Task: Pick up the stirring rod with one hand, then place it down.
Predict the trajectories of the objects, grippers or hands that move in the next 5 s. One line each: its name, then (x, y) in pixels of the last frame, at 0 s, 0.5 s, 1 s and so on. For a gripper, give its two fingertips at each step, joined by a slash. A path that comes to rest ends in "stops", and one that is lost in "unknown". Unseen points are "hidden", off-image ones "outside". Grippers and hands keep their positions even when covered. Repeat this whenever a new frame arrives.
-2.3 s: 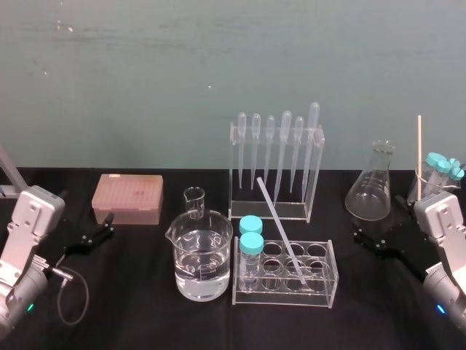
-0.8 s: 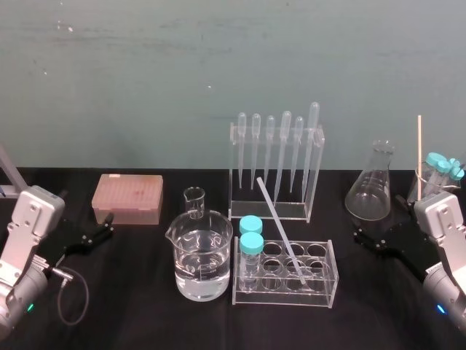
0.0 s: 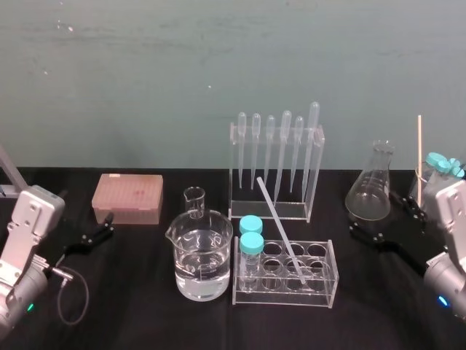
translucent white stirring rod: (282, 231) (282, 231) (282, 231) (282, 231) (282, 231) (281, 231) (285, 222) (296, 198) (312, 164) (319, 142) (317, 147)
robot's right gripper: (349, 214)/(388, 195) (289, 212)/(319, 190) (254, 213)/(281, 188) (244, 212)/(271, 188) (247, 209)/(269, 189) (254, 203)/(264, 194) (260, 200)/(262, 198) (270, 181)/(273, 179) (314, 116)/(317, 114) (316, 103)/(320, 100) (312, 110)/(315, 107)

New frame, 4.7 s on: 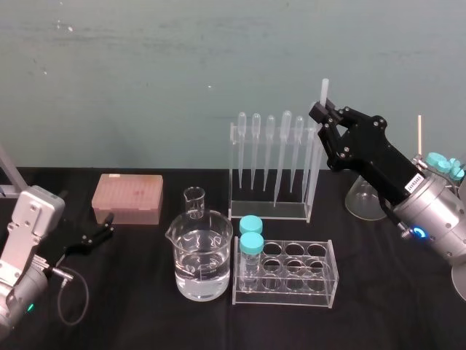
translucent white stirring rod: (317, 142) (317, 149) (317, 153) (316, 156) (315, 159) (313, 164) (308, 175) (302, 188) (295, 201) (290, 211) (290, 220)
robot's right gripper: (314, 104)/(317, 102) (312, 112)/(315, 110) (312, 116)/(315, 114) (312, 118)/(315, 115) (309, 121)/(312, 118) (309, 126)/(312, 123) (305, 144)/(308, 142) (299, 158)/(301, 156) (288, 166)/(291, 164) (282, 179)/(285, 177) (281, 189)/(284, 187)

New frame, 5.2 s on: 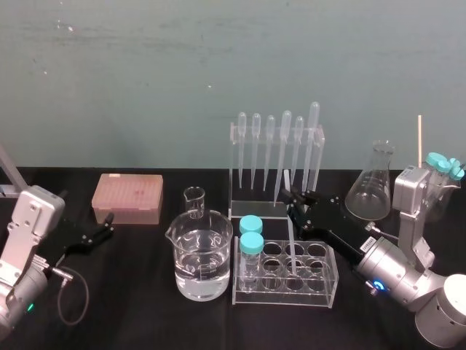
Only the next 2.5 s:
translucent white stirring rod: (291, 222) (285, 227) stops
robot's right gripper: (281, 190)/(284, 188) (276, 191)/(286, 183) (269, 195)/(293, 178) (334, 195)/(373, 183) (356, 206)/(397, 197) (355, 205)/(396, 196)

